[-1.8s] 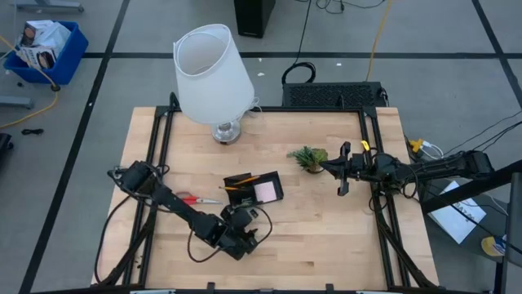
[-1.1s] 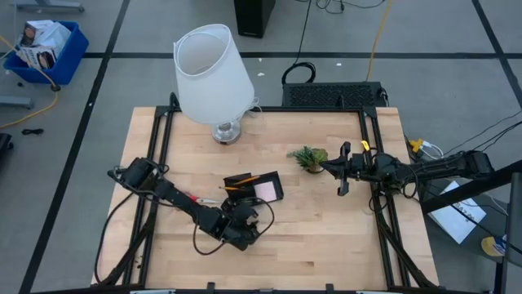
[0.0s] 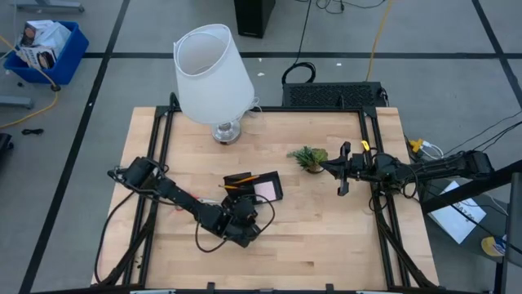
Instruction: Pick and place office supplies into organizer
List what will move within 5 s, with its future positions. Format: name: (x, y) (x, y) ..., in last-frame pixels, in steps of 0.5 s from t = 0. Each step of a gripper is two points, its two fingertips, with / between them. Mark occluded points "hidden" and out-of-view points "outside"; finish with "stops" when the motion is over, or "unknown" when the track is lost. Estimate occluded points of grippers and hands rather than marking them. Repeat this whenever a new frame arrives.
robot's left gripper: (251, 209)/(256, 214) (251, 218)/(256, 223) (250, 223)/(255, 228) (249, 213)/(254, 219) (247, 198)/(253, 202) (243, 194)/(249, 199) (240, 195)/(250, 202) (236, 217)/(244, 227) (216, 225)/(226, 234) (204, 206)/(209, 219) (182, 195)/(184, 205)

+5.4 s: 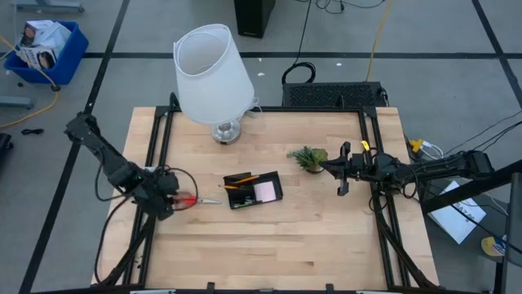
robot's left gripper: (179, 195)/(181, 202) (188, 198)/(193, 199) (212, 170)/(216, 169) (240, 160)/(243, 159) (244, 147)/(246, 145) (241, 135)/(239, 130) (242, 131)/(240, 127) (213, 142)/(213, 142) (210, 150)/(210, 149) (221, 177)/(223, 179) (219, 199)/(220, 202)

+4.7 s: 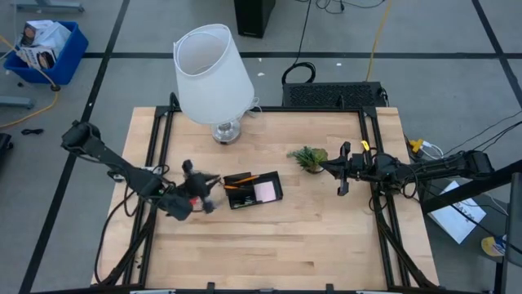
red-handled scissors: (194, 201) (194, 201) (194, 201) (194, 201) (194, 201) (194, 202) (193, 206) (192, 209) (200, 204) (210, 198) (220, 197)
robot's left gripper: (220, 176)/(222, 178) (211, 214)/(211, 216) (183, 212)/(183, 214) (180, 206)/(182, 215) (177, 201)/(180, 210) (182, 207)/(182, 212) (180, 212)/(181, 213) (184, 223)/(184, 223) (183, 204)/(184, 204) (193, 196)/(193, 197) (205, 206)/(205, 207)

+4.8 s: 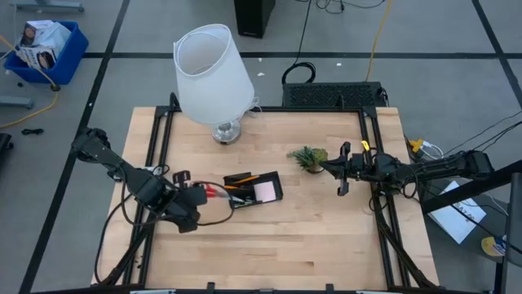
red-handled scissors: (216, 194) (226, 201) (235, 209) (240, 214) (242, 217) (243, 220) (245, 222) (245, 225) (246, 226) (246, 222) (244, 209)
robot's left gripper: (199, 200)/(199, 202) (217, 215)/(217, 217) (224, 222)/(223, 224) (227, 217)/(227, 219) (228, 229)/(228, 231) (228, 237)/(228, 240) (229, 236)/(228, 238) (229, 235)/(229, 237) (231, 234)/(230, 235) (230, 232)/(230, 234) (224, 209)/(225, 215)
robot's right gripper: (319, 164)/(319, 164) (325, 155)/(325, 155) (315, 173)/(315, 173) (299, 190)/(299, 188) (270, 210)/(268, 196) (278, 219)/(276, 204) (271, 230)/(267, 215) (271, 233)/(268, 222) (269, 231)/(268, 227) (265, 225)/(265, 225) (257, 210)/(257, 210)

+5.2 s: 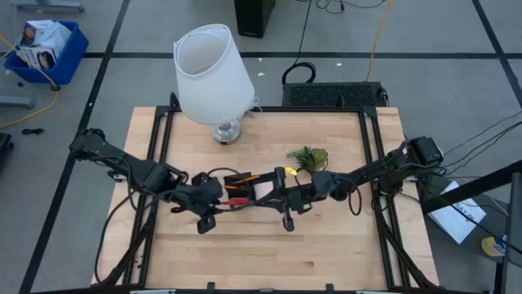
red-handled scissors: (243, 202) (244, 180) (245, 180) (245, 181) (243, 181) (237, 182) (233, 182) stops
robot's left gripper: (222, 203)/(223, 210) (209, 199)/(211, 207) (207, 203)/(208, 212) (206, 204)/(208, 213) (207, 204)/(209, 213) (210, 205)/(212, 214) (211, 202)/(213, 212) (213, 199)/(215, 208) (206, 184)/(209, 193) (195, 186)/(197, 196) (200, 184)/(202, 193)
robot's right gripper: (255, 202)/(255, 202) (251, 176)/(251, 176) (252, 174)/(252, 174) (251, 176)/(251, 175) (244, 184)/(244, 176) (246, 183)/(246, 176) (246, 183)/(246, 176) (248, 191)/(248, 184) (258, 197)/(258, 191) (266, 198)/(266, 192) (266, 196)/(265, 189)

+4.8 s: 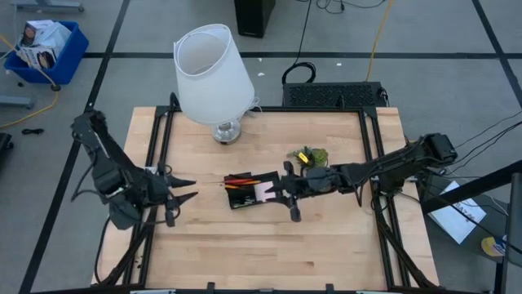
robot's left gripper: (197, 182)/(199, 192) (202, 188)/(204, 198) (203, 185)/(205, 194) (208, 181)/(210, 190) (203, 178)/(206, 186) (203, 176)/(208, 191) (207, 176)/(212, 190) (210, 179)/(213, 188) (212, 184)/(212, 184) (215, 184)/(215, 184) (216, 179)/(216, 180)

